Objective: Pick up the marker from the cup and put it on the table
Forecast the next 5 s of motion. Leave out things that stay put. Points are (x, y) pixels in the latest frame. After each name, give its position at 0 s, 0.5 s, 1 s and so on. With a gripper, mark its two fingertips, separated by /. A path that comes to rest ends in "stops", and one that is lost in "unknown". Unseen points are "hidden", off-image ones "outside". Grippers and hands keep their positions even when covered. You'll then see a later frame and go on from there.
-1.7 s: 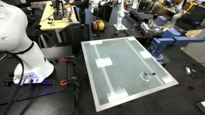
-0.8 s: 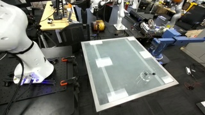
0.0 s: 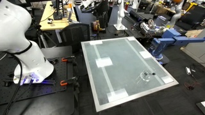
gripper: (105, 33)/(107, 27) (118, 37)/(121, 31) (130, 46)/(133, 39) (137, 55)/(140, 48) (141, 60)/(147, 53) (140, 65)/(149, 60) (140, 68)/(149, 63) (140, 68)/(150, 64) (139, 68)/(152, 66) (140, 70)/(153, 69) (142, 71)/(155, 70)

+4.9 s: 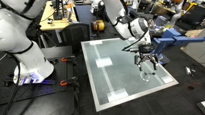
black and white marker: (150, 73) (150, 73) (150, 73) (150, 73) (150, 74) (150, 74) (150, 73) (153, 69) (155, 64) (151, 55) (147, 46)
gripper: (142, 71)/(155, 70) (143, 72)/(156, 71) (146, 73)/(158, 71) (147, 74)/(159, 72) (150, 76)/(158, 74) (155, 76)/(157, 76) (156, 74)/(158, 74) (159, 71)/(161, 70) (164, 63)/(166, 63) (165, 52)/(167, 51) (158, 43)/(159, 42)

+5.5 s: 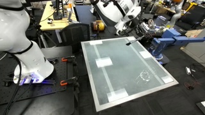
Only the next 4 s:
black and white marker: (134, 41) (128, 41) (122, 38) (117, 38) (117, 37) (113, 48) (116, 53) (118, 59) (121, 64)
gripper: (145, 38)/(145, 37) (137, 39)/(137, 38) (130, 37)/(129, 35) (119, 39)/(119, 38) (120, 38)/(120, 37) (123, 38)/(122, 33) (125, 34)/(123, 27) (125, 29)/(123, 22) (124, 29)/(122, 22)

